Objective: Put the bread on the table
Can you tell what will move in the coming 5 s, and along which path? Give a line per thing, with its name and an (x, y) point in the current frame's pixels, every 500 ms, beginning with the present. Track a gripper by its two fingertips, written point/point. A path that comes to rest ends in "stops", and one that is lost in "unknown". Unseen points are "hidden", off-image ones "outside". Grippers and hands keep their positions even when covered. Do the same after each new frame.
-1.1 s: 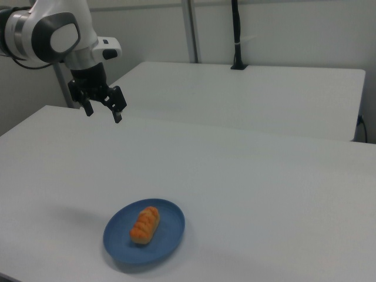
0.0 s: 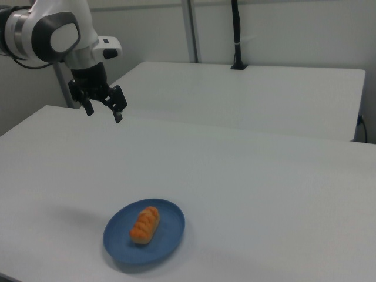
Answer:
golden bread roll: (145, 225) (145, 225) (145, 225) (145, 225) (145, 225) (145, 225) (147, 223) (149, 222) (110, 194) (71, 165) (37, 153)
gripper: (118, 120)/(92, 114) (127, 126)/(99, 122) (146, 150)/(117, 146) (149, 186)/(119, 181) (153, 213)/(123, 209) (160, 227)/(131, 224) (158, 233)/(136, 230) (154, 229)/(142, 227) (141, 193)/(128, 192) (93, 161)/(80, 160) (26, 155)/(13, 154)

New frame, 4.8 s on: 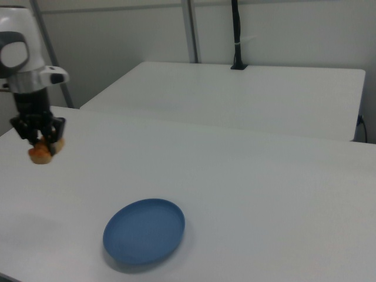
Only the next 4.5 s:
golden bread roll: (47, 148) (22, 160) (1, 173) (5, 190) (8, 198) (10, 201) stops
gripper: (53, 153)/(40, 152) outside outside (4, 196)/outside (10, 206)/outside (16, 202)/outside (23, 177)/outside (51, 140)/(31, 134) (86, 130)/(66, 123) (109, 128)/(82, 122)

